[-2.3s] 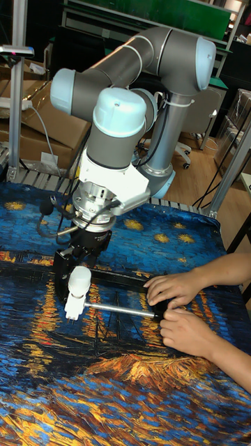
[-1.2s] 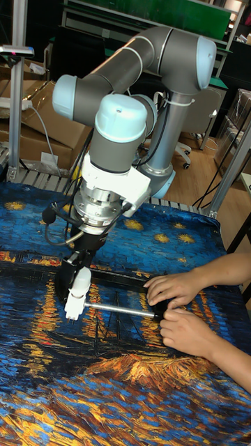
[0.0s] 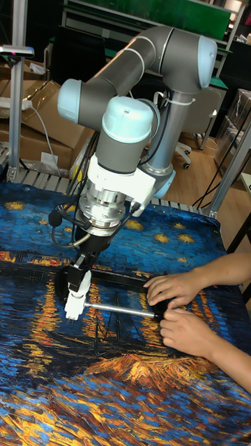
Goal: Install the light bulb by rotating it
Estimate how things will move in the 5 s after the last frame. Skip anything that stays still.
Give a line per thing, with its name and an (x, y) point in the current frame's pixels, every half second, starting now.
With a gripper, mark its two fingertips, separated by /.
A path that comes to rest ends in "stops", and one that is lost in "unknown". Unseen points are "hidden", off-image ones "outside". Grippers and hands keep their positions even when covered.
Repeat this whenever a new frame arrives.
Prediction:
white light bulb: (80, 281) (80, 282) (81, 282) (81, 283) (81, 284) (80, 285) (80, 287) stops
white plug-in bulb socket: (75, 306) (75, 307) (75, 307) (75, 308) (75, 309) (75, 310) stops
black two-finger gripper: (73, 291)/(85, 273) (74, 290)/(86, 274) (75, 290)/(87, 275) (74, 290)/(89, 277) (72, 289)/(91, 277) (67, 291)/(91, 279) (62, 293)/(91, 280) (61, 294)/(90, 280) (67, 295)/(88, 277) (73, 296)/(86, 274) (75, 296)/(84, 274)

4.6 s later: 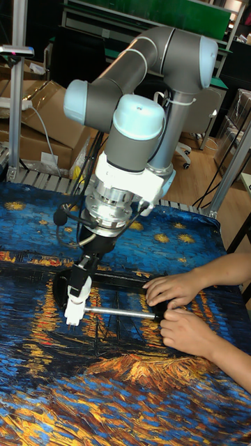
black two-finger gripper: (74, 296)/(85, 274) (75, 296)/(84, 274) (76, 296)/(84, 274) (76, 297)/(83, 274) (78, 284)/(84, 262) (80, 275)/(86, 252) (81, 280)/(86, 257) (80, 284)/(85, 261) (78, 289)/(83, 266) (77, 293)/(82, 271) (77, 296)/(82, 274)

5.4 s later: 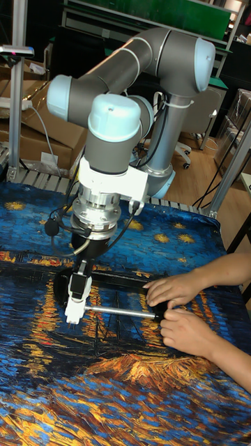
white light bulb: (80, 287) (80, 287) (80, 287) (80, 287) (80, 288) (78, 291) (75, 294) (75, 293) (78, 291) (79, 289) (79, 289)
white plug-in bulb socket: (75, 310) (75, 310) (75, 311) (75, 311) (75, 312) (73, 316) (72, 319) (72, 318) (73, 315) stops
black C-clamp with silver screw: (114, 297) (114, 297) (113, 297) (113, 298) (113, 298) (112, 300) (111, 302) (111, 301) (112, 300) stops
black two-finger gripper: (76, 299)/(82, 277) (76, 297)/(83, 278) (75, 296)/(84, 279) (74, 295)/(85, 280) (73, 296)/(87, 282) (66, 300)/(86, 285) (60, 303)/(85, 288) (62, 303)/(85, 286) (71, 300)/(86, 280) (76, 297)/(86, 276) (77, 296)/(84, 275)

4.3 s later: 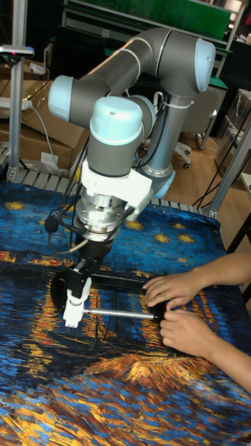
black two-finger gripper: (76, 297)/(86, 276) (77, 296)/(85, 275) (77, 295)/(83, 275) (78, 295)/(83, 276) (78, 297)/(82, 279) (78, 298)/(82, 280) (76, 297)/(82, 281) (73, 297)/(84, 282) (71, 298)/(86, 284) (70, 299)/(88, 287) (65, 298)/(89, 284)

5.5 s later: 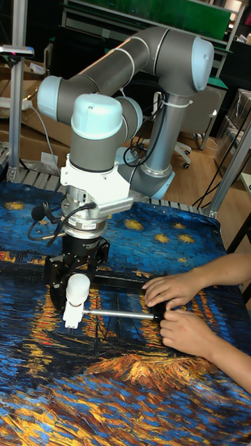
black two-finger gripper: (59, 296)/(89, 282) (62, 297)/(86, 280) (66, 298)/(83, 278) (70, 298)/(80, 276) (72, 297)/(80, 276) (74, 296)/(81, 277) (75, 296)/(82, 279) (74, 295)/(83, 279) (74, 294)/(84, 279) (72, 294)/(86, 280) (69, 294)/(88, 283)

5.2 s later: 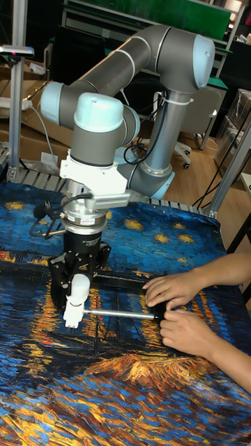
black two-finger gripper: (68, 294)/(89, 284) (58, 293)/(89, 282) (57, 293)/(88, 280) (59, 294)/(87, 279) (61, 294)/(85, 277) (67, 295)/(84, 276) (72, 295)/(82, 275) (73, 295)/(83, 276) (73, 294)/(83, 278) (73, 293)/(84, 279) (71, 293)/(86, 281)

